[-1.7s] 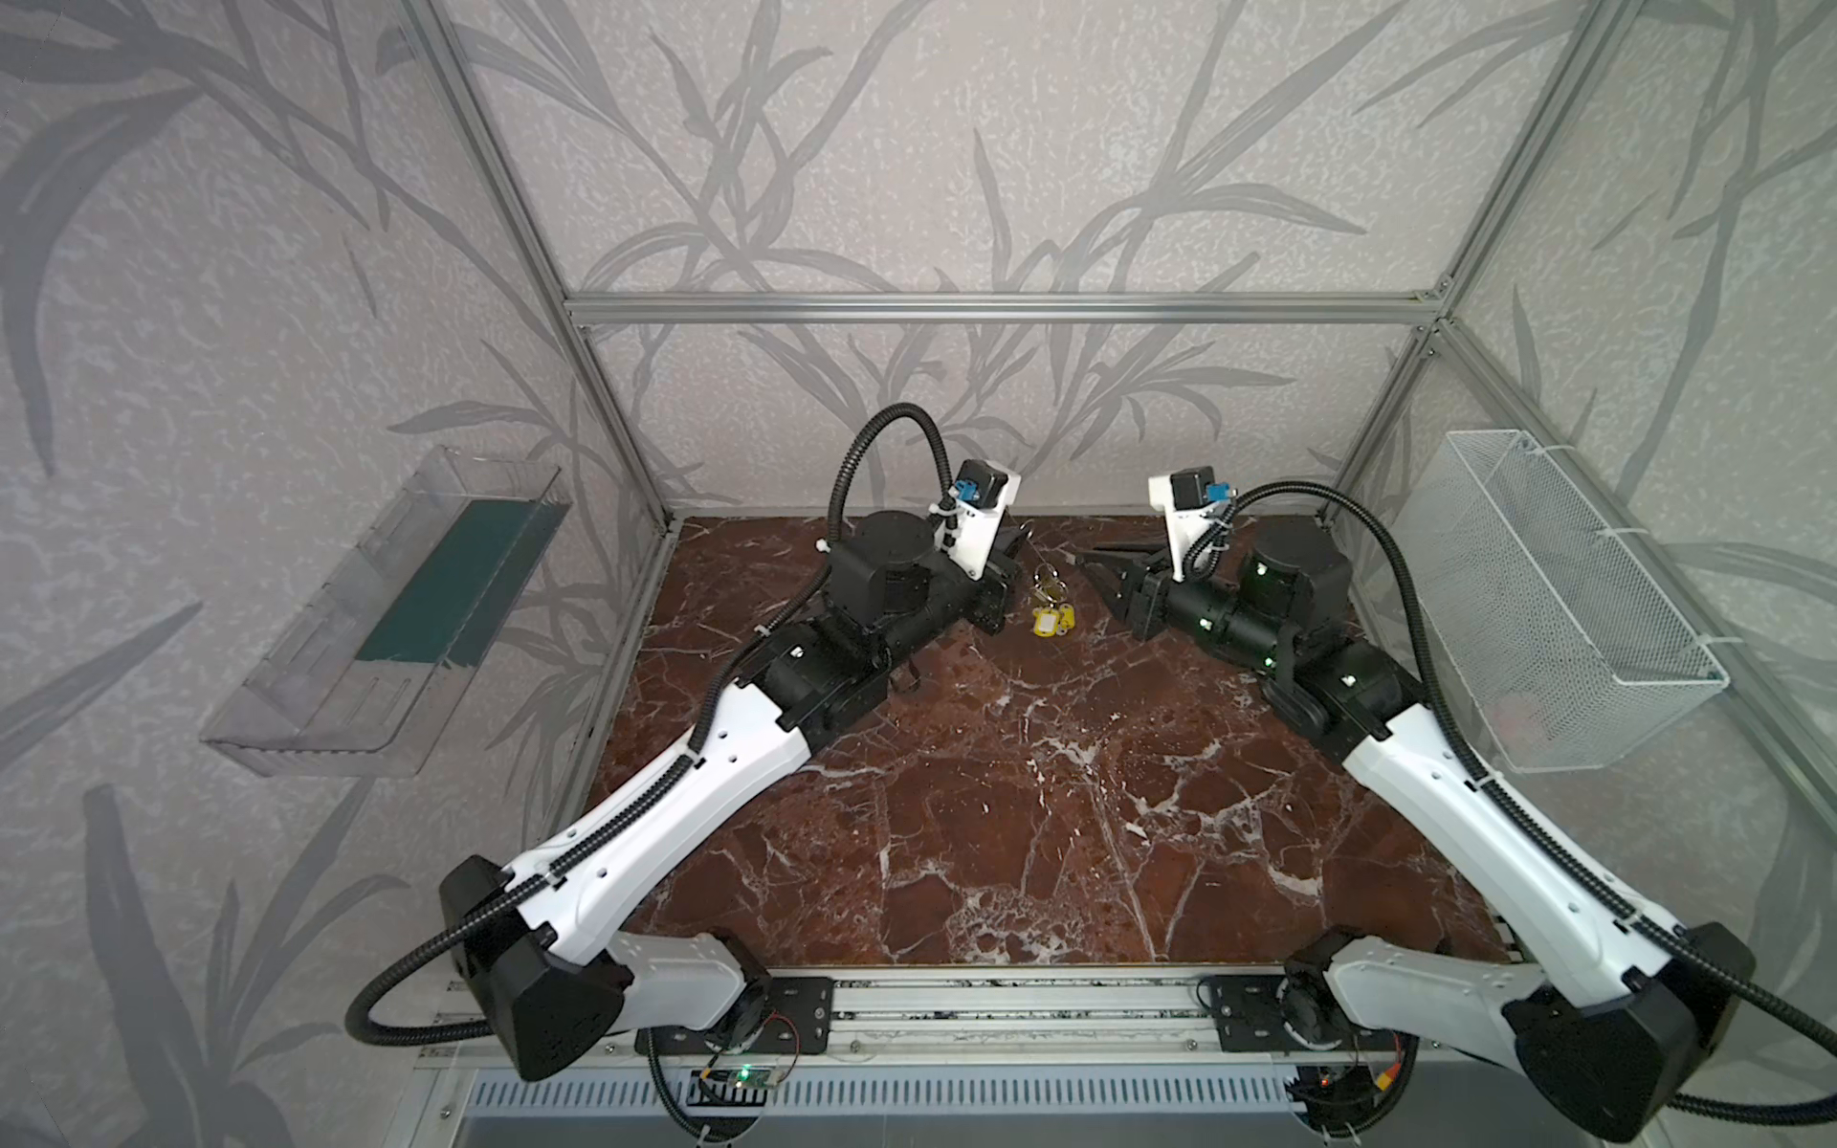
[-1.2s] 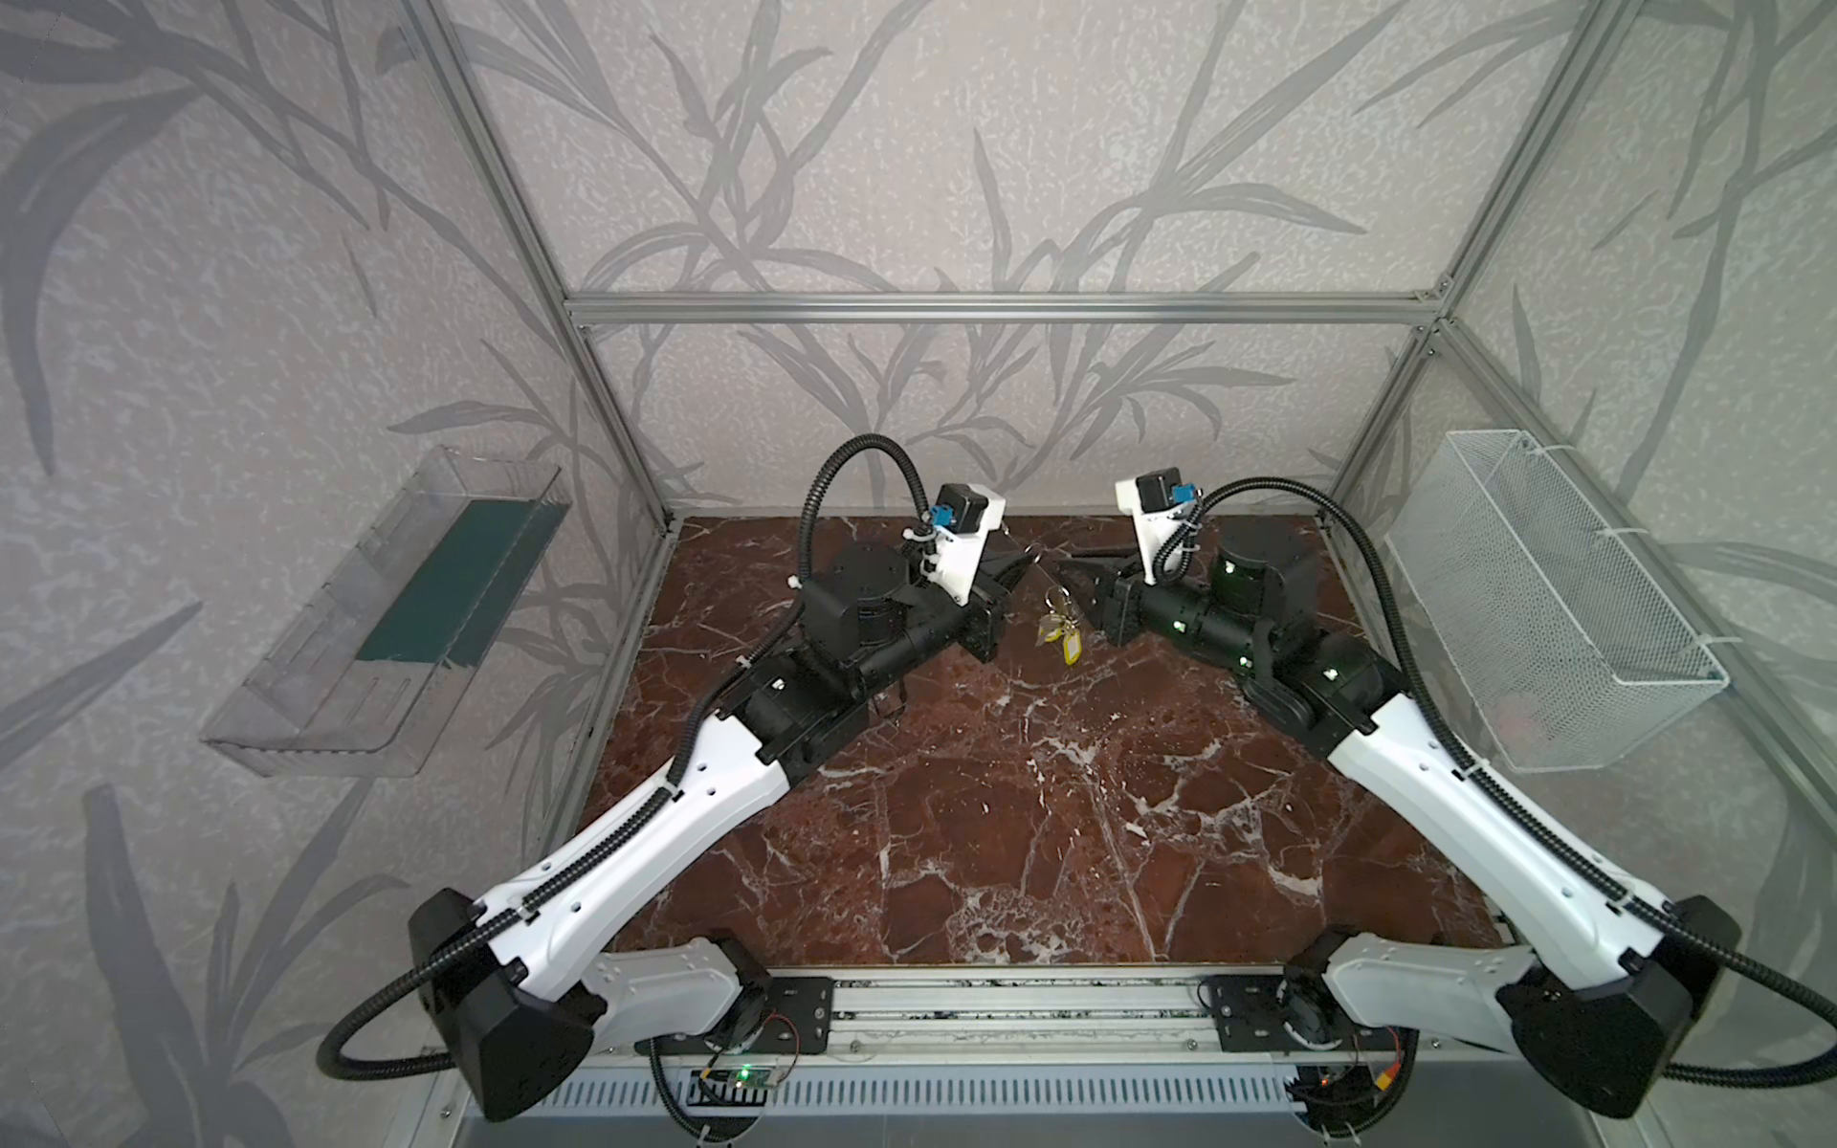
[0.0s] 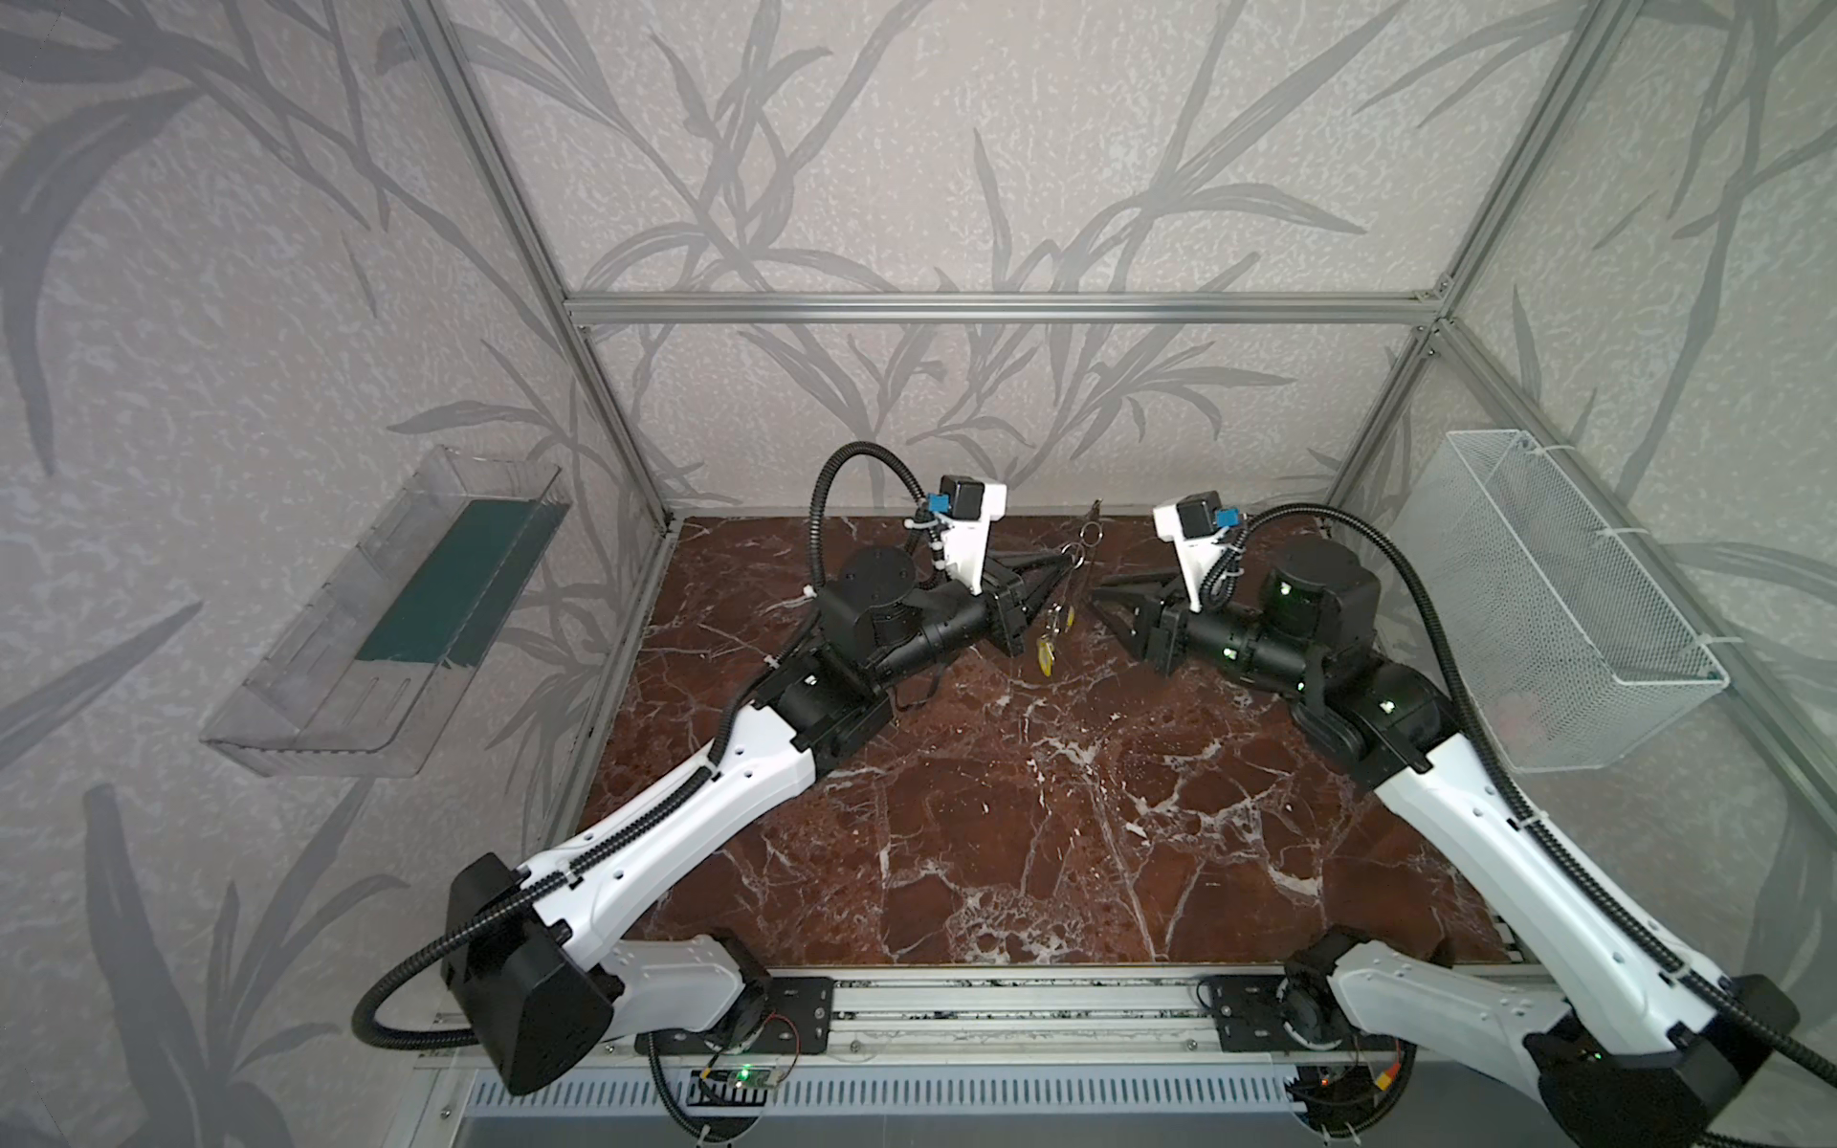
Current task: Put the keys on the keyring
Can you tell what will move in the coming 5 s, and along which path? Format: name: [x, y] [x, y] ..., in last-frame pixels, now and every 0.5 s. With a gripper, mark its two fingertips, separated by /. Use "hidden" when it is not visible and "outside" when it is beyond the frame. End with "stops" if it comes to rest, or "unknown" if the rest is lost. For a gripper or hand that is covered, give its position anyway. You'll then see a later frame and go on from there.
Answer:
metal keyring holder with yellow-tagged keys: [1068, 580] [1057, 578] [1052, 575] [1051, 565] [1050, 559] stops
robot's left gripper: [1069, 558]/[1069, 559] [1056, 559]/[1057, 559] [1049, 549]/[1050, 549] [1046, 549]/[1046, 549] [1046, 537]/[1046, 537] [1050, 536]/[1050, 536] [1048, 531]/[1049, 531] [1048, 530]/[1049, 530] [1035, 520]/[1052, 525] [1017, 514]/[1033, 519] [1018, 515]/[1027, 517]
robot's right gripper: [1087, 594]/[1102, 583] [1097, 554]/[1106, 547] [1088, 531]/[1097, 526] [1071, 534]/[1081, 530] [1059, 524]/[1064, 522] stops

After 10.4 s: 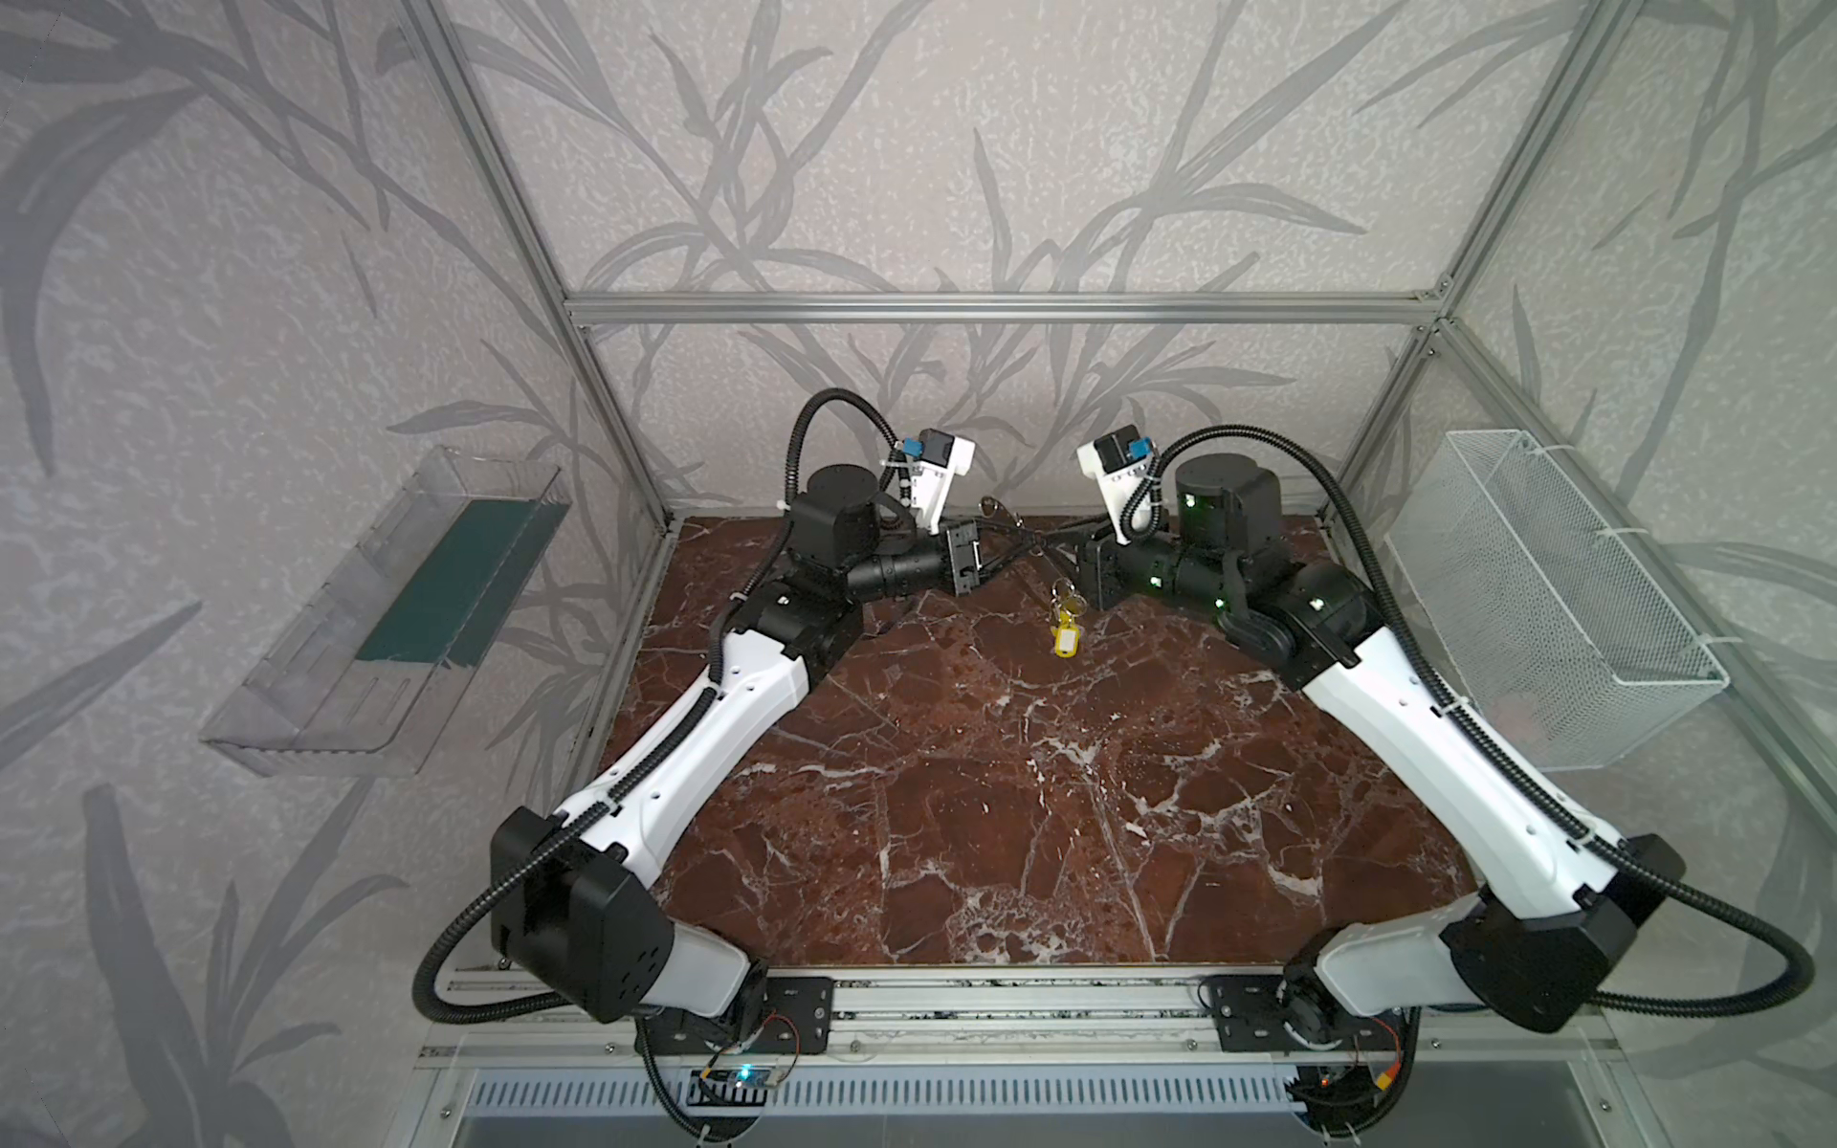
robot's left gripper: [1033, 539]/[1034, 539] [1033, 540]/[1033, 540] [1032, 542]/[1032, 542] [1021, 528]/[1034, 532] [1013, 521]/[1025, 523] [993, 516]/[1005, 517] [1009, 524]/[1020, 526] [1020, 530]/[1031, 531] stops

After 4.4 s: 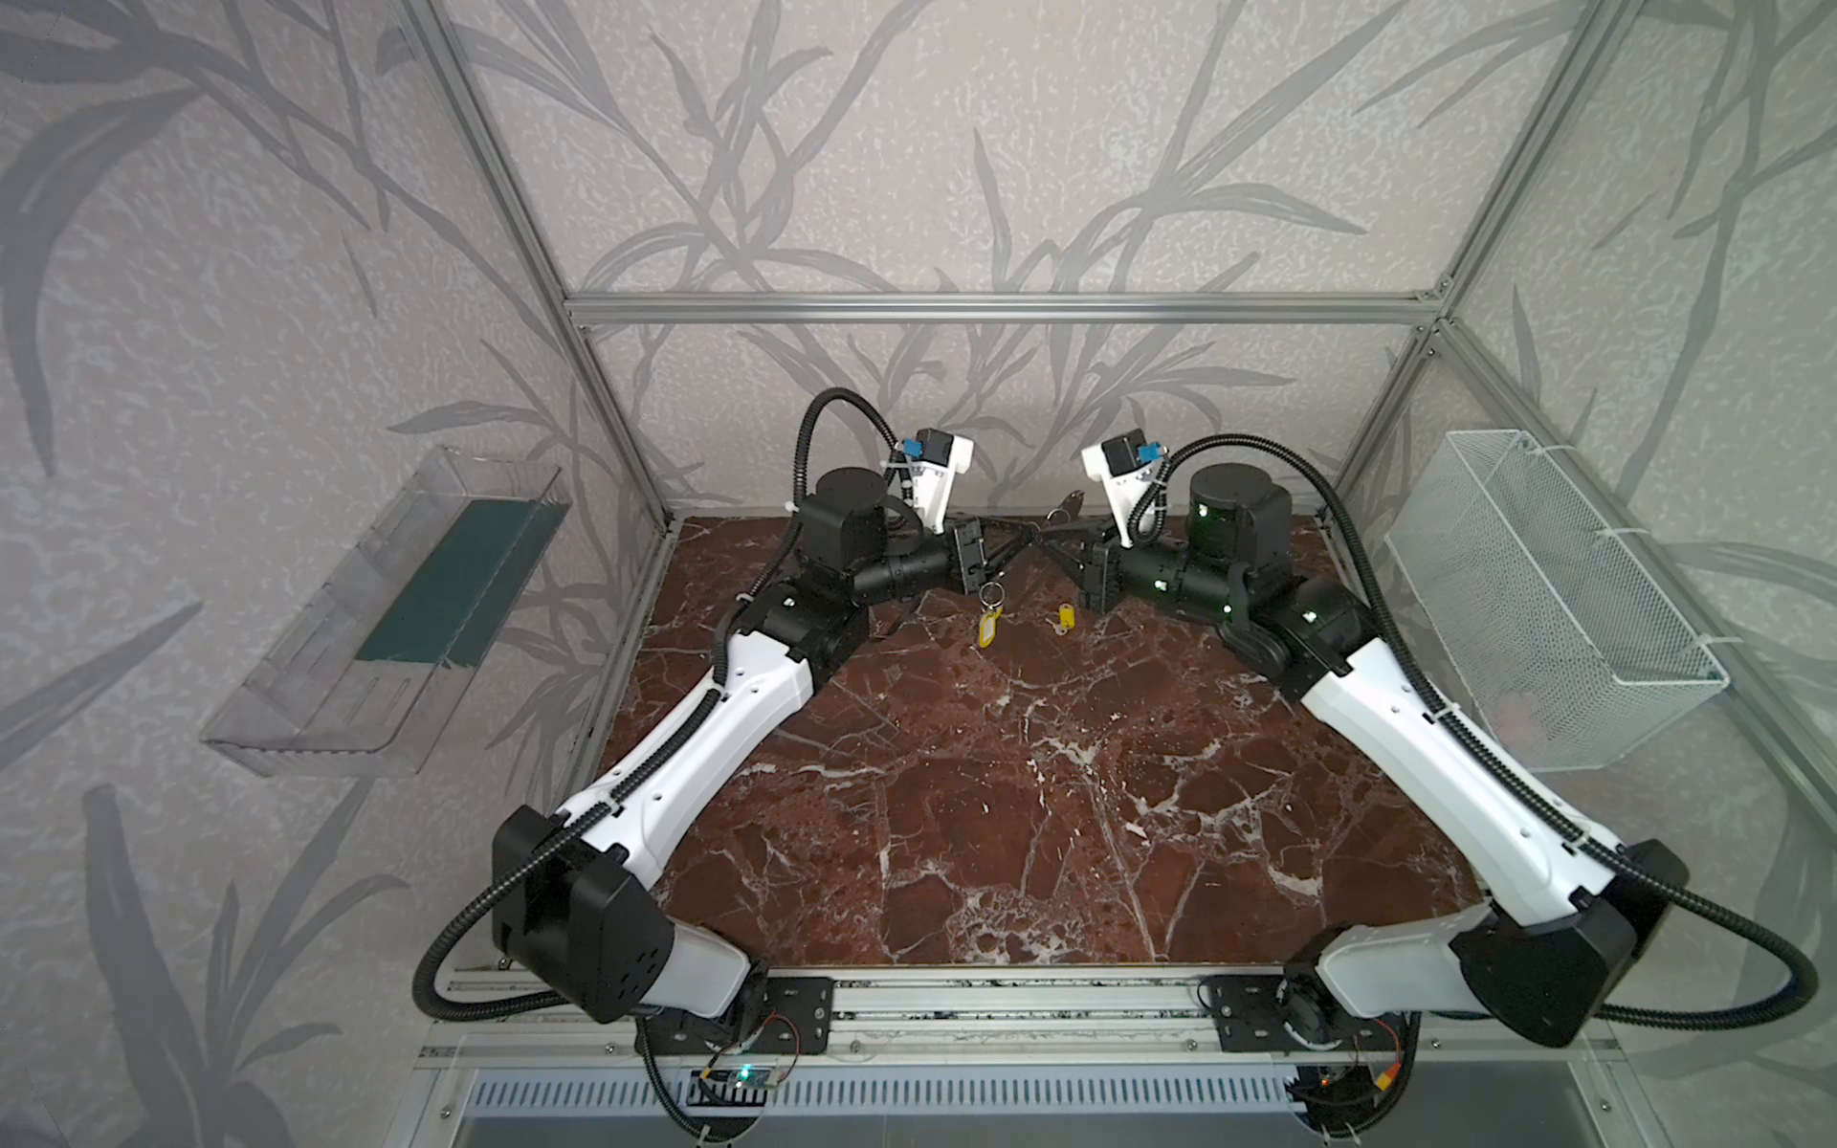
robot's right gripper: [1036, 538]/[1036, 538] [1040, 533]/[1047, 529] [1089, 522]/[1101, 520] [1086, 522]/[1097, 520] [1065, 530]/[1074, 527] [1035, 545]/[1040, 542] [1031, 551]/[1033, 548] stops

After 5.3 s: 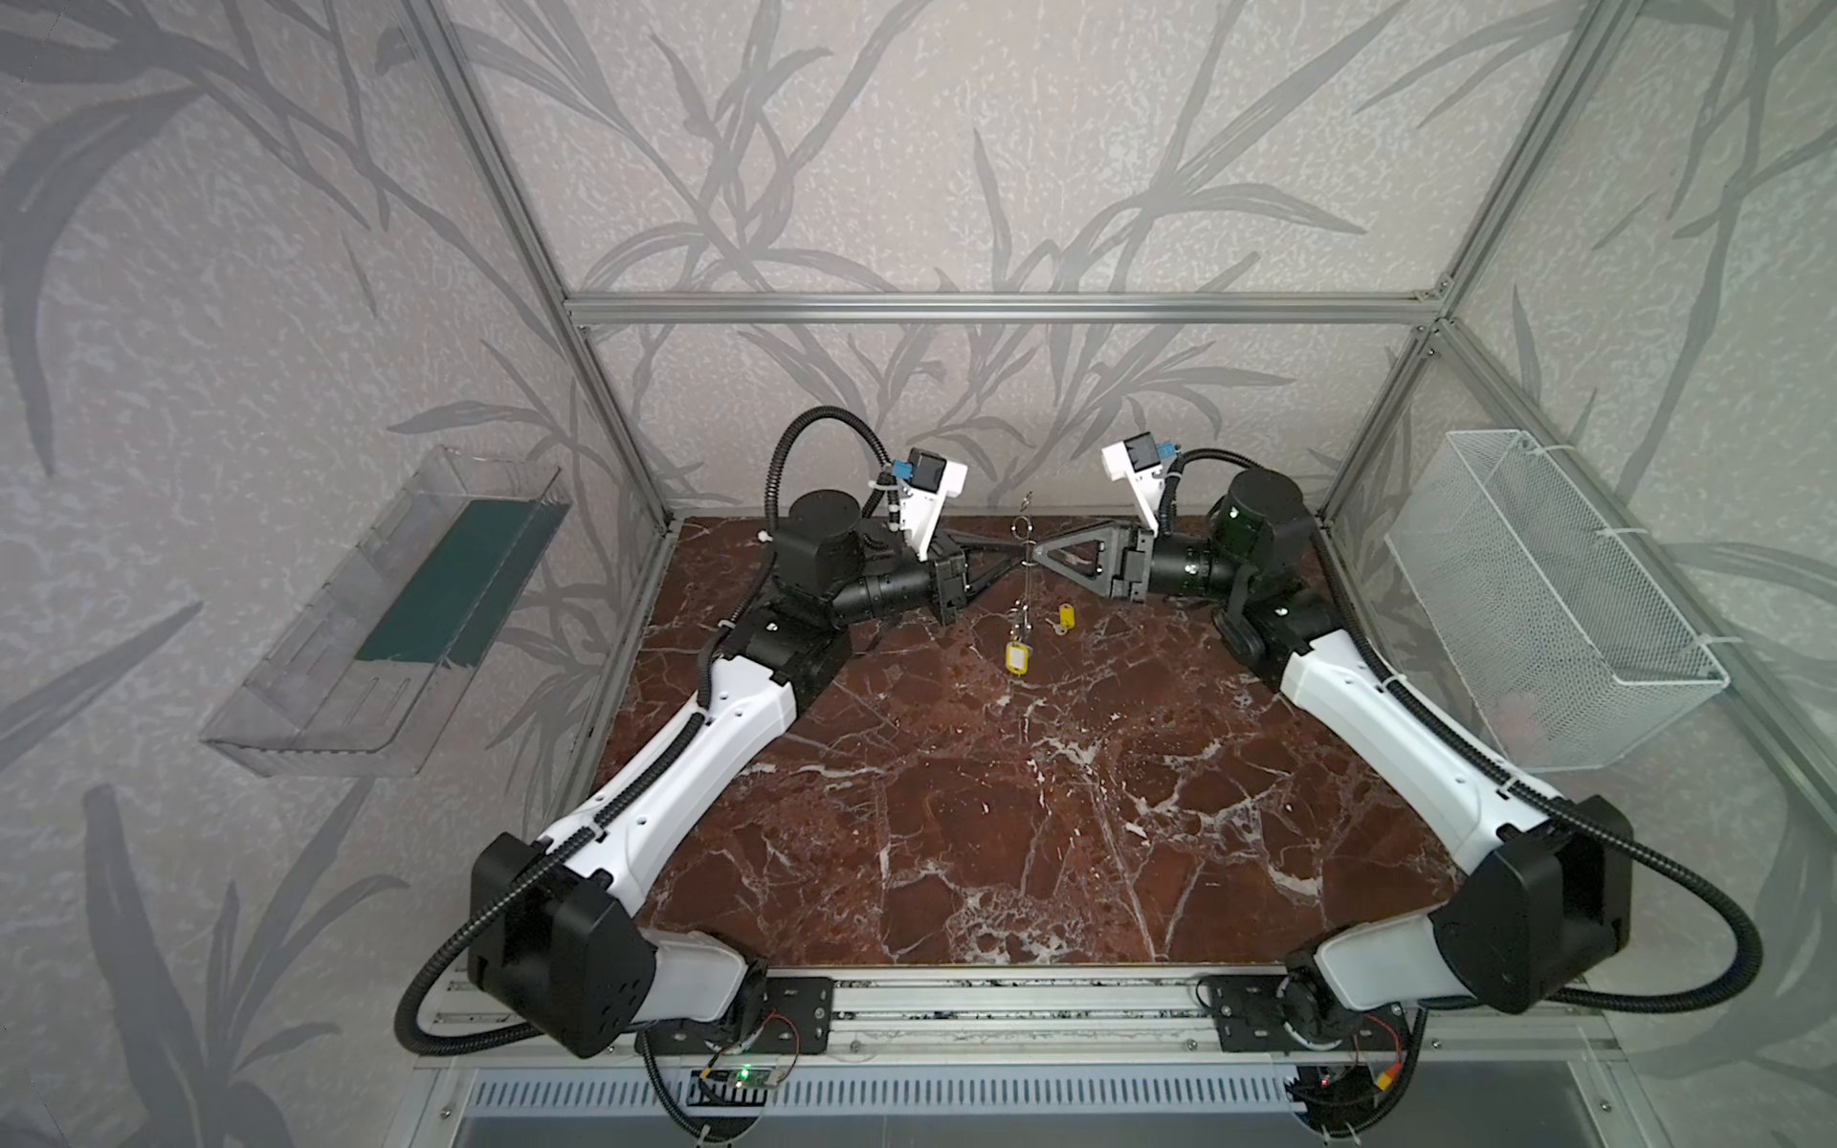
robot's left gripper: [1018, 550]/[1018, 550] [1015, 546]/[1015, 546] [1016, 548]/[1017, 548] [1017, 548]/[1017, 548] [1018, 548]/[1018, 548] [1021, 550]/[1021, 550] [1026, 553]/[1026, 553] [1031, 558]/[1031, 558] [1022, 552]/[1039, 564] [977, 519]/[999, 532] [991, 534]/[1007, 540]

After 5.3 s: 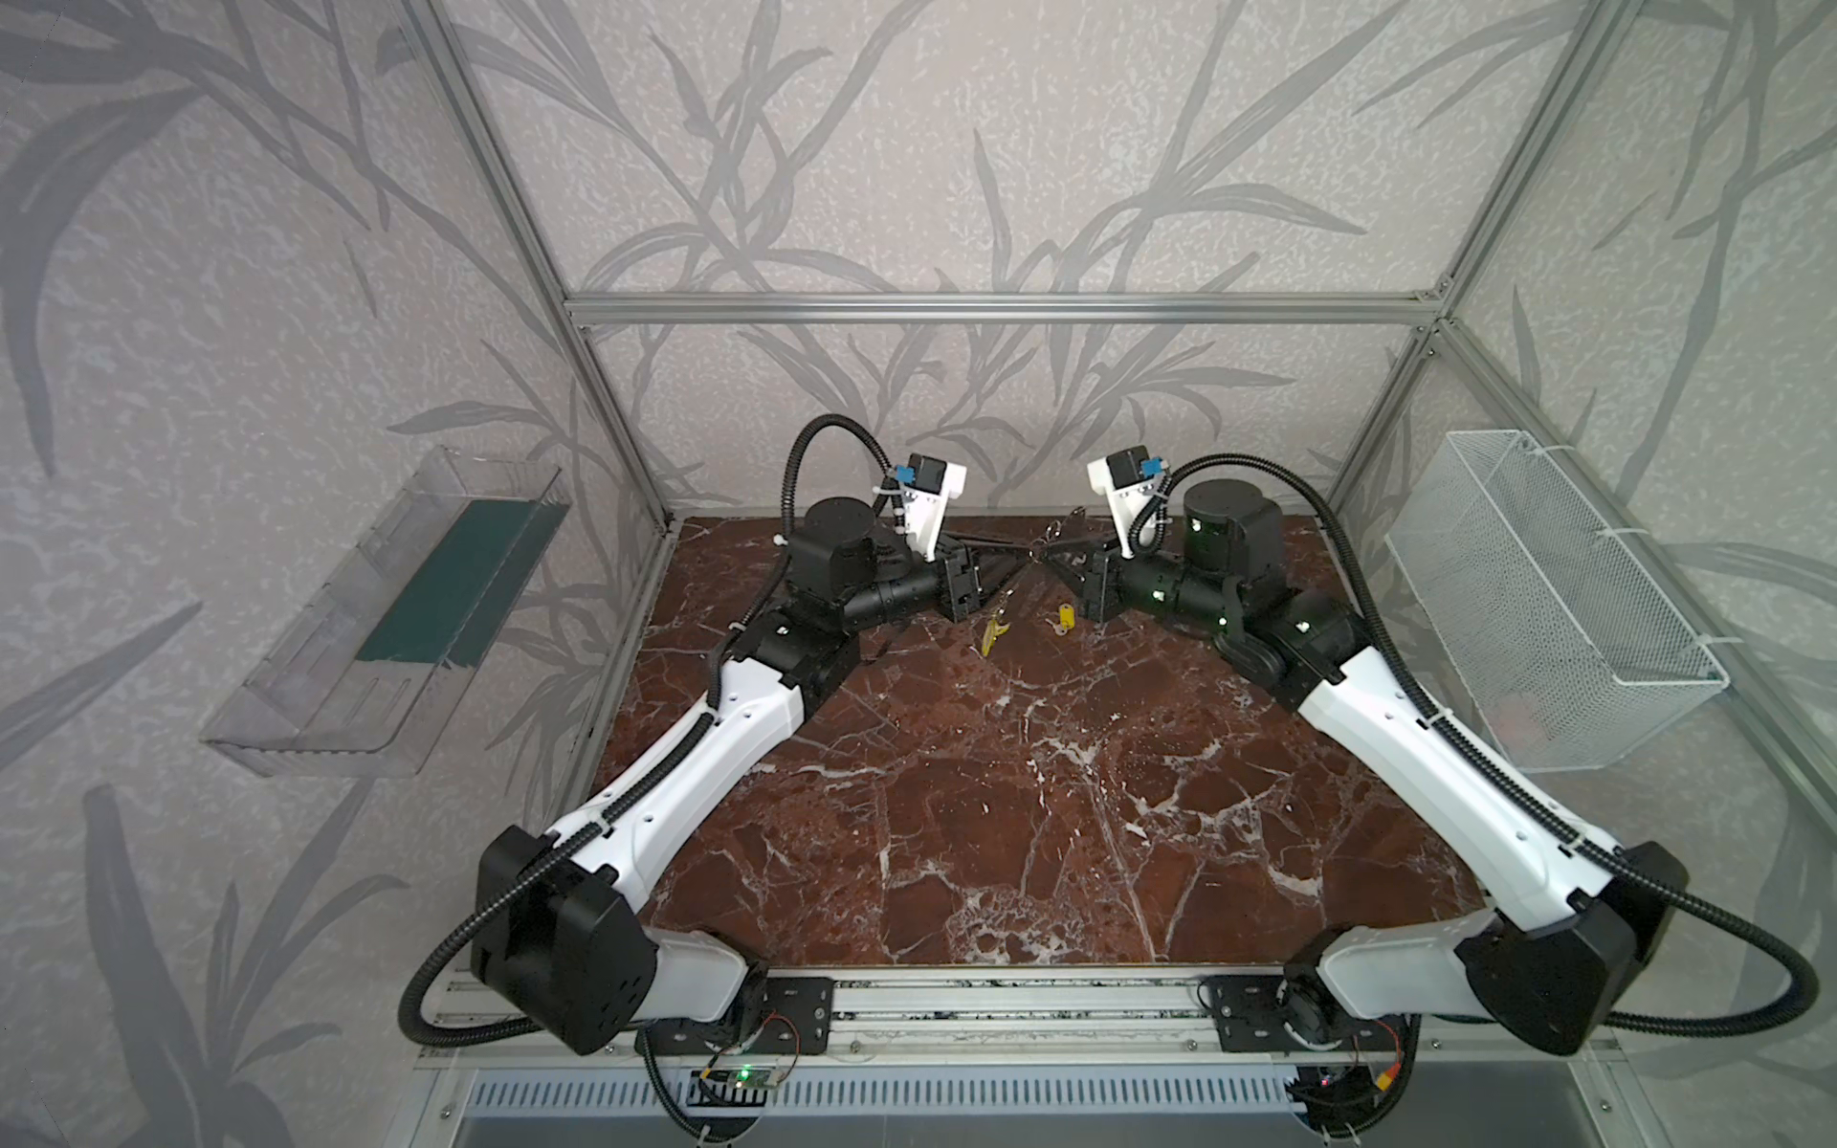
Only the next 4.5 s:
metal keyring holder with yellow-tagged keys: [1028, 574] [1025, 577] [1029, 577] [1034, 577] [1038, 577] [1041, 572] [1037, 579] [1031, 602] [1038, 618] [1025, 628]
robot's left gripper: [1015, 549]/[1027, 555] [1022, 545]/[1032, 549] [1027, 544]/[1034, 548] [1033, 551]/[1037, 554] [1035, 552]/[1035, 552] [1038, 554]/[1038, 554] [1038, 562]/[1038, 562] [1030, 584]/[1031, 584] [1024, 594]/[1024, 594] [1027, 600]/[1027, 600]
robot's right gripper: [1041, 553]/[1041, 553] [1036, 554]/[1036, 554] [1035, 554]/[1035, 554] [1037, 555]/[1037, 555] [1038, 555]/[1042, 553] [1082, 530]/[1091, 528] [1054, 552]/[1058, 548] [1054, 568]/[1058, 564] [1053, 580]/[1057, 574] [1035, 611]/[1038, 602]

